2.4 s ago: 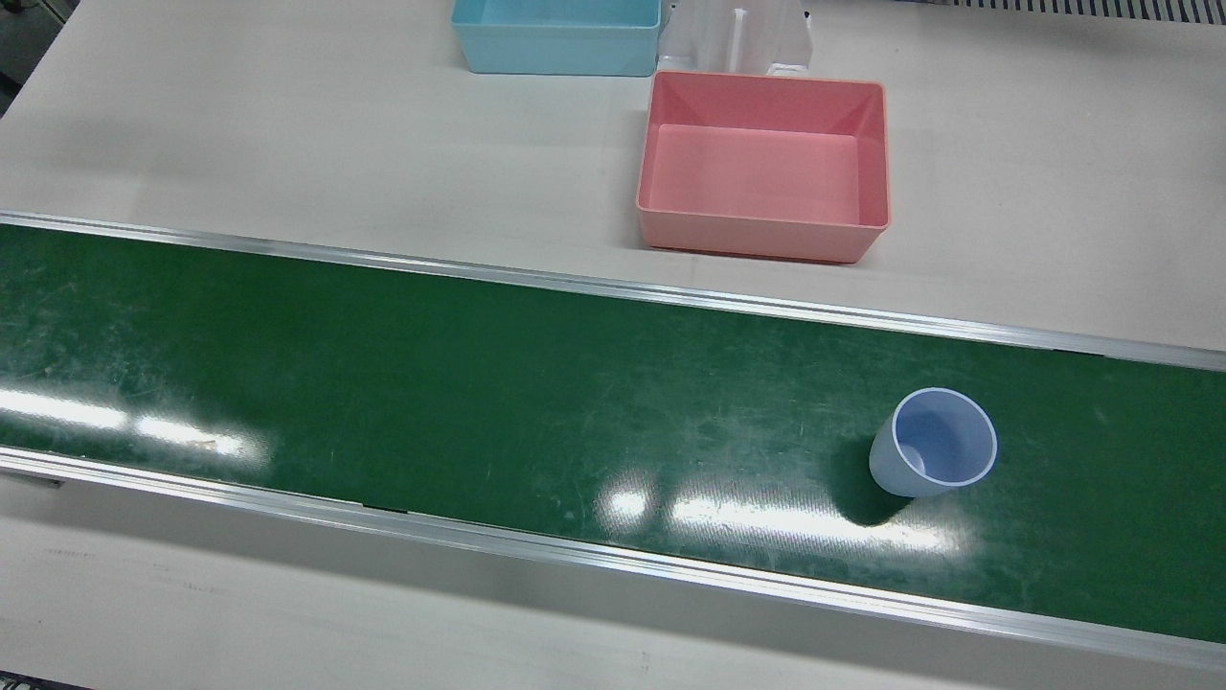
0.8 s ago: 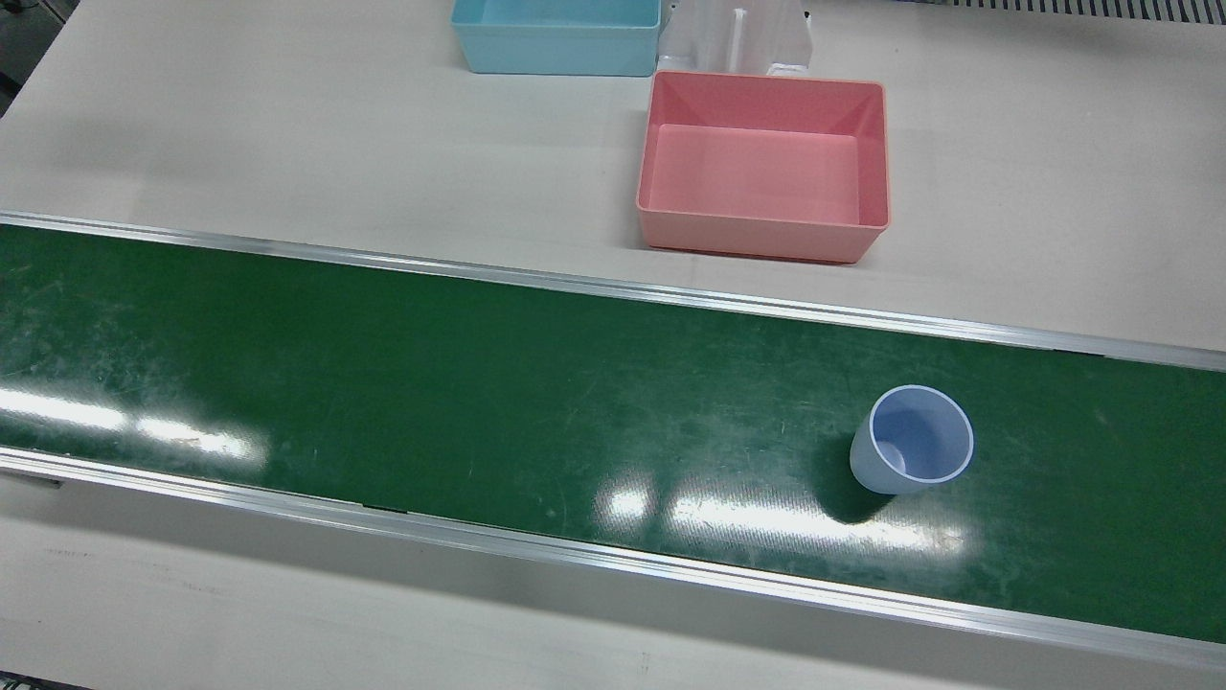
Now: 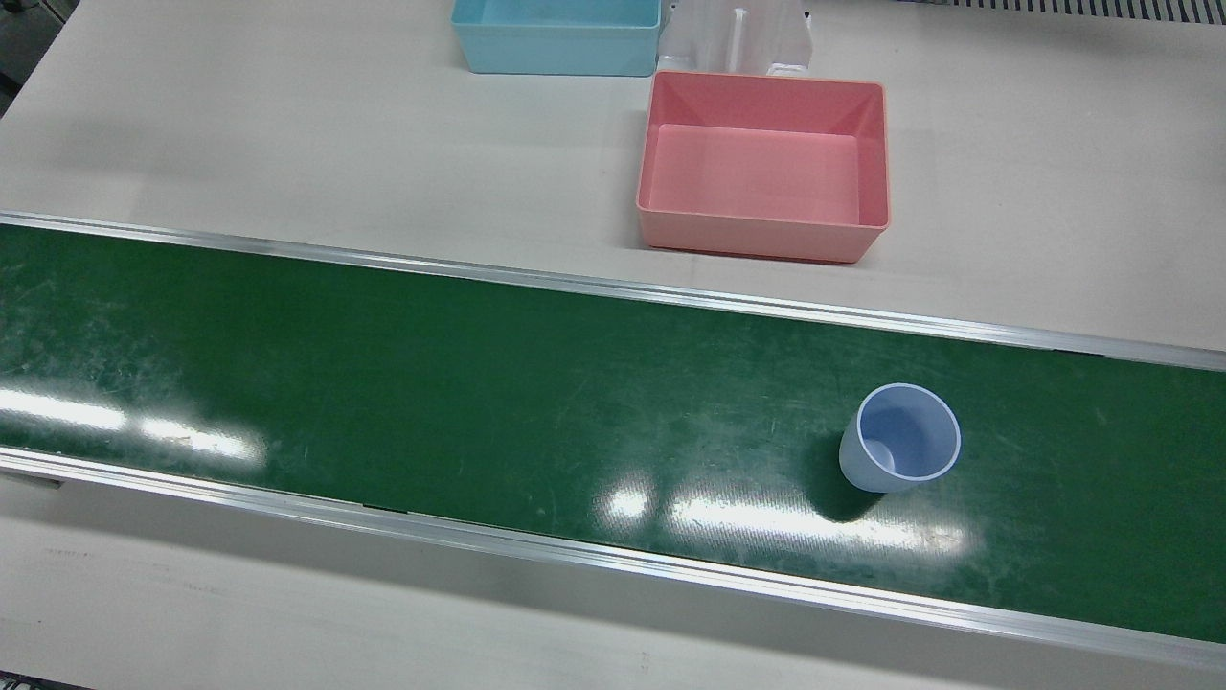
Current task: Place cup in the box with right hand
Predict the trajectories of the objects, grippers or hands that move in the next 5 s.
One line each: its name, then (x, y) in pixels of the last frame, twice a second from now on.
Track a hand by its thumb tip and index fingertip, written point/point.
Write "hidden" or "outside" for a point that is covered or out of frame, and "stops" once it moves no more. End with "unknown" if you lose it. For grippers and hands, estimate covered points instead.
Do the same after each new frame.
light blue plastic cup: (900, 437) (892, 437) (886, 435) (879, 434) (871, 434) (864, 433) (857, 431) (849, 430) (842, 429) (834, 428) (827, 428)

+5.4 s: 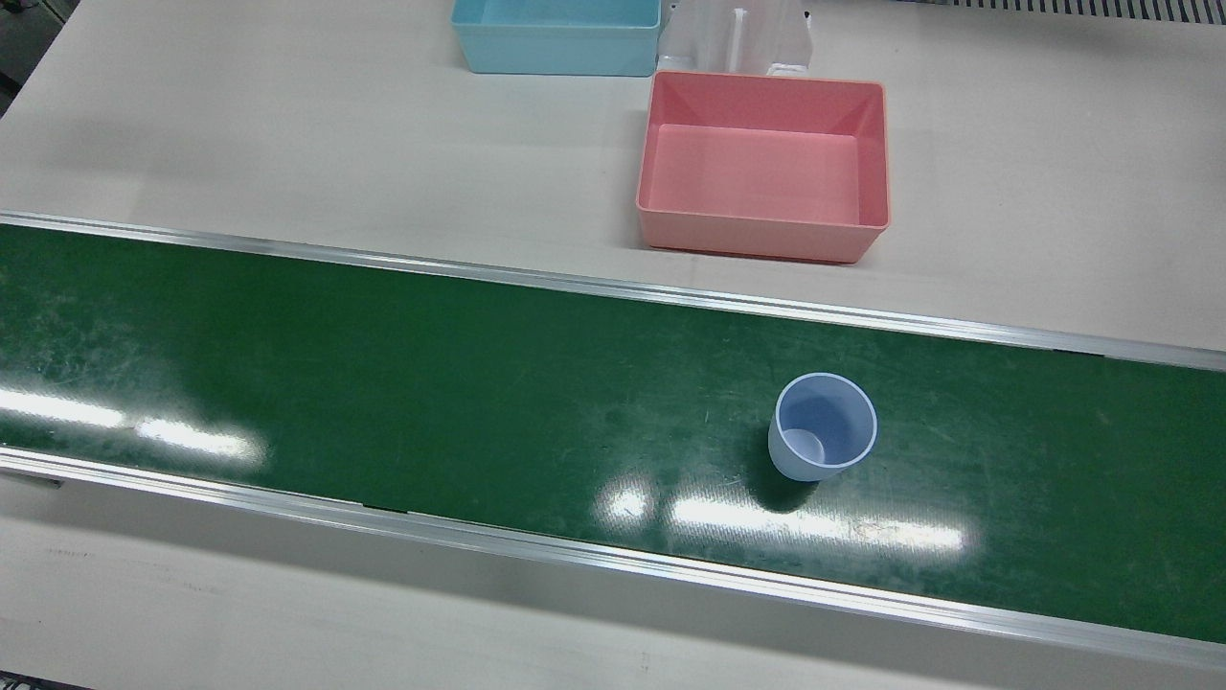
light blue plastic cup: (822, 427) (815, 426) (808, 425) (800, 424) (793, 423) (786, 421) (778, 421) (771, 420) (763, 419) (755, 418) (748, 417)

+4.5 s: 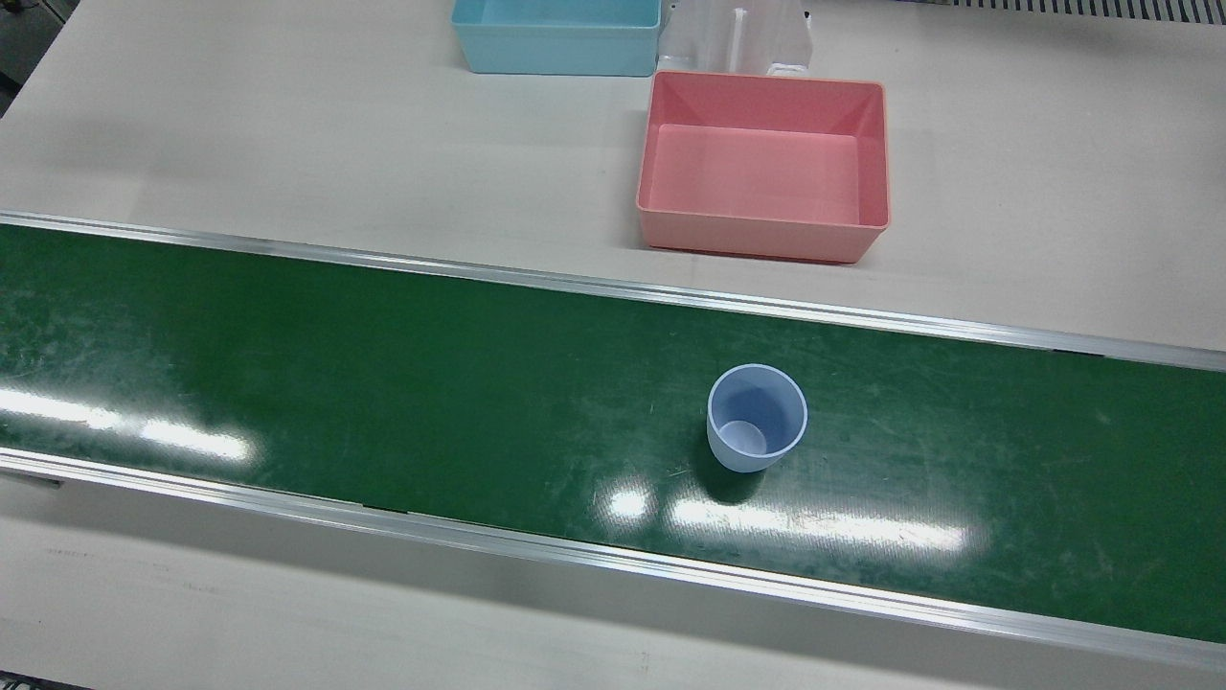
light blue plastic cup: (755, 418) (748, 417) (741, 416) (735, 415) (728, 414) (720, 413) (713, 411) (705, 410) (698, 409) (690, 408) (683, 407)

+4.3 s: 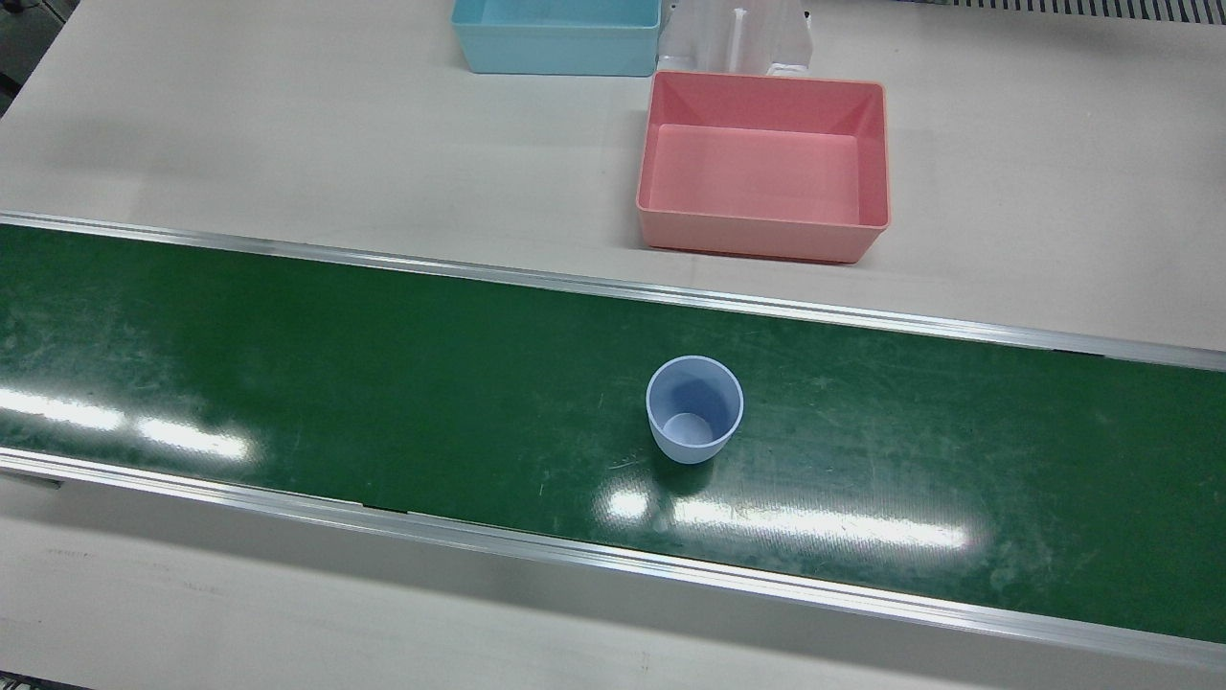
light blue plastic cup: (693, 408) (686, 407) (679, 407) (672, 406) (664, 404) (657, 403) (650, 402) (643, 402) (636, 401) (629, 400) (622, 399)

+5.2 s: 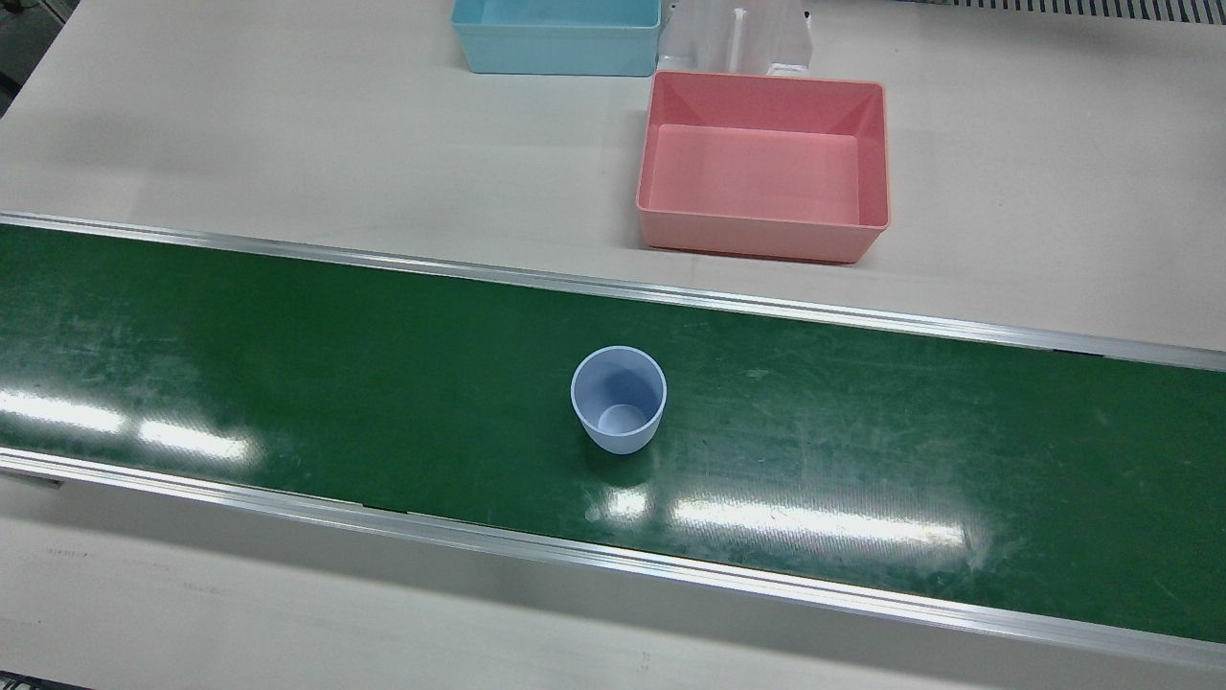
light blue plastic cup: (619, 399) (612, 398) (605, 397) (598, 395) (591, 394) (584, 394) (578, 393) (571, 392) (564, 391) (556, 390) (549, 390)
robot hand: outside outside outside (113, 213)/(46, 347) (171, 225)/(108, 362) (258, 244)/(201, 385) (345, 262)/(294, 408) (399, 283)/(353, 423) (430, 305)/(386, 432) (445, 308)/(401, 441) (457, 311)/(413, 449)

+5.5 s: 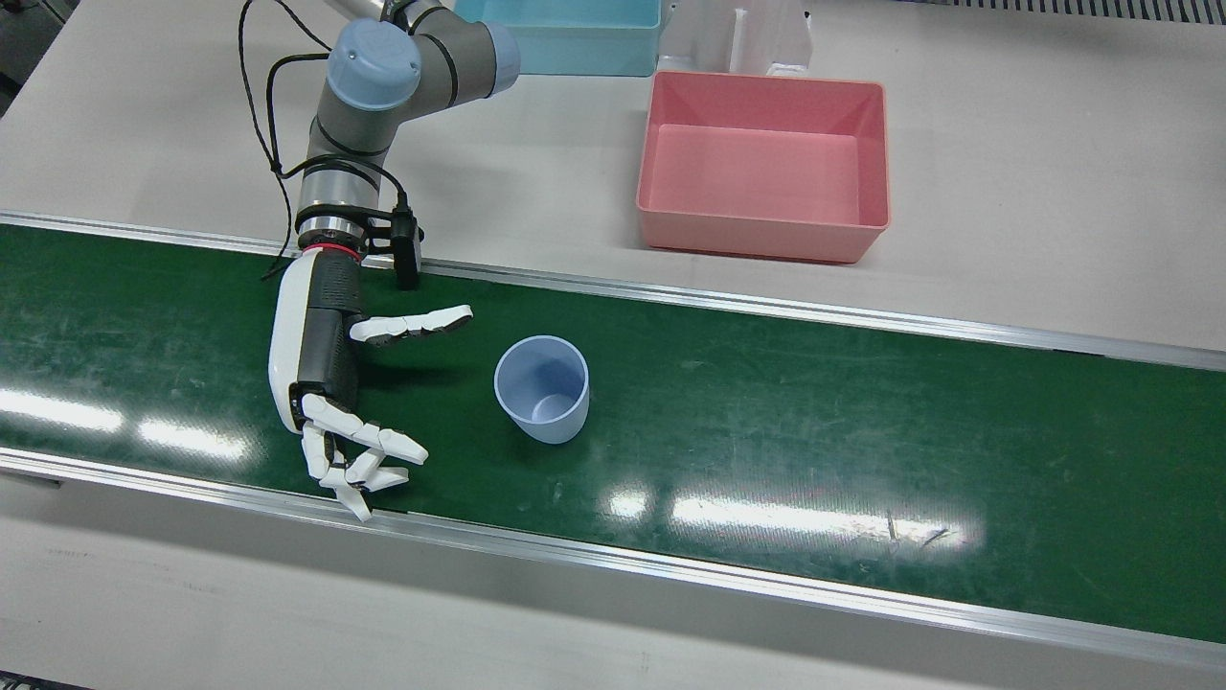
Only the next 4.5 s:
light blue plastic cup: (542, 389) (535, 388) (528, 387) (522, 385) (515, 385) (508, 384) (502, 383) (495, 382) (489, 382) (483, 380)
robot hand: (469, 312)/(425, 456) (478, 312)/(433, 458) (487, 312)/(441, 460) (488, 312)/(441, 460) (494, 309)/(449, 459) (500, 306)/(458, 457) (506, 303)/(467, 456) stops

